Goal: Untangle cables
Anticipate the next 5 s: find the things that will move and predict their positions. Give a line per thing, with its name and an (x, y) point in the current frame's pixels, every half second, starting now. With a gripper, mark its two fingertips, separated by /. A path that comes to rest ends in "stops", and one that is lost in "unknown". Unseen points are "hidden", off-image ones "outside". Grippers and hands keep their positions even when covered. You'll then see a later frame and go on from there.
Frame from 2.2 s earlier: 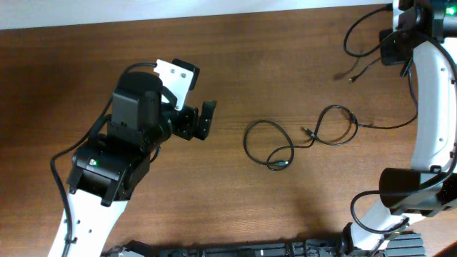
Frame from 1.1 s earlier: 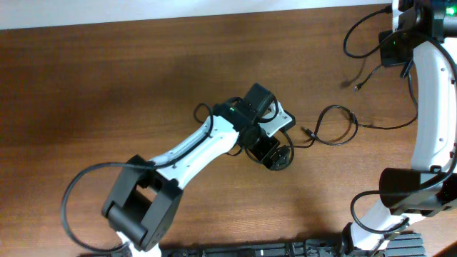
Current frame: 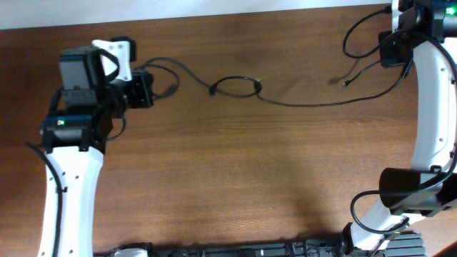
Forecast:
black cable: (184, 79) (113, 104) (155, 92) (199, 91) (221, 101) (222, 102) (222, 102) (223, 100) (226, 98) (232, 108) (250, 108)
thin black cable: (327, 89) (384, 94) (406, 79) (426, 73) (431, 82) (437, 95) (441, 105) stops
robot's left gripper: (150, 77)/(150, 77) (66, 92)/(66, 92) (120, 84)/(120, 84) (191, 91)/(191, 91) (208, 97)/(208, 97) (208, 101)/(208, 101) (208, 101)/(208, 101) (209, 97)/(209, 97) (211, 89)/(211, 89) (218, 99)/(218, 99) (208, 88)/(228, 117)
robot's right gripper: (403, 54)/(403, 54) (402, 54)/(403, 54) (414, 34)/(414, 34) outside outside (456, 52)/outside (428, 56)/outside (347, 56)/(366, 52) (261, 92)/(268, 69) (236, 105)/(236, 82) (234, 95)/(234, 95)

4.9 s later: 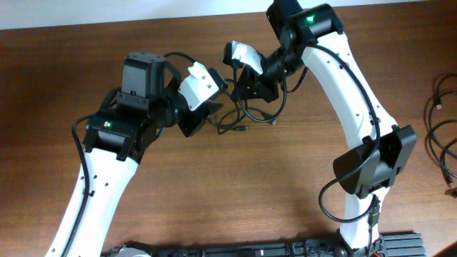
black cable: (236, 114) (308, 84) (367, 65) (392, 69) (392, 79) (386, 83) stops
robot's left gripper: (214, 93)/(222, 106) (205, 89)/(231, 119) (202, 90)/(230, 116) (201, 90)/(230, 116) (201, 90)/(230, 116) (201, 90)/(230, 116) (201, 90)/(230, 116) (201, 90)/(230, 116) (201, 90)/(230, 116) (201, 90)/(230, 116) (184, 117)/(214, 140)
robot's right gripper: (232, 97)/(232, 97) (294, 58)/(294, 58) (408, 19)/(408, 19) (439, 15)/(439, 15) (415, 43)/(450, 54) (384, 57)/(418, 70) (339, 52)/(371, 61) (279, 64)/(314, 58) stops

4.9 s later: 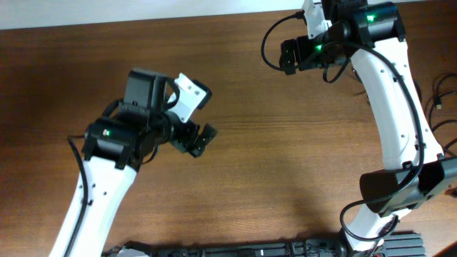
robot's left gripper: (185, 110)/(216, 133) (174, 139)/(204, 161) (157, 135)/(191, 153) (143, 135)/(181, 148) (120, 150)/(159, 151) (115, 152)/(155, 151) stops
robot's right gripper: (281, 64)/(316, 58) (281, 64)/(317, 57) (281, 64)/(317, 57) (281, 64)/(317, 57) (281, 64)/(317, 58) (281, 64)/(317, 57) (281, 64)/(317, 58) (281, 64)/(317, 57) (281, 64)/(317, 58) (280, 58)/(317, 50) (269, 67)/(305, 53)

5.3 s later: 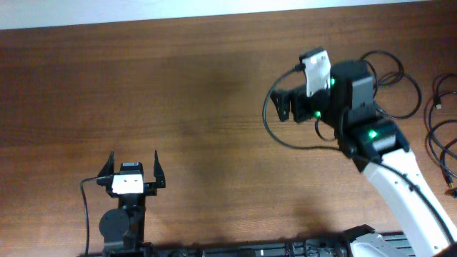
robot's right gripper: (271, 94)/(304, 80) (273, 114)/(304, 98) (277, 133)/(307, 117) (280, 147)/(310, 130) (283, 152)/(313, 135) (288, 157)/(319, 141) (296, 152)/(329, 138) (302, 148)/(336, 136) (322, 139)/(359, 135) stops

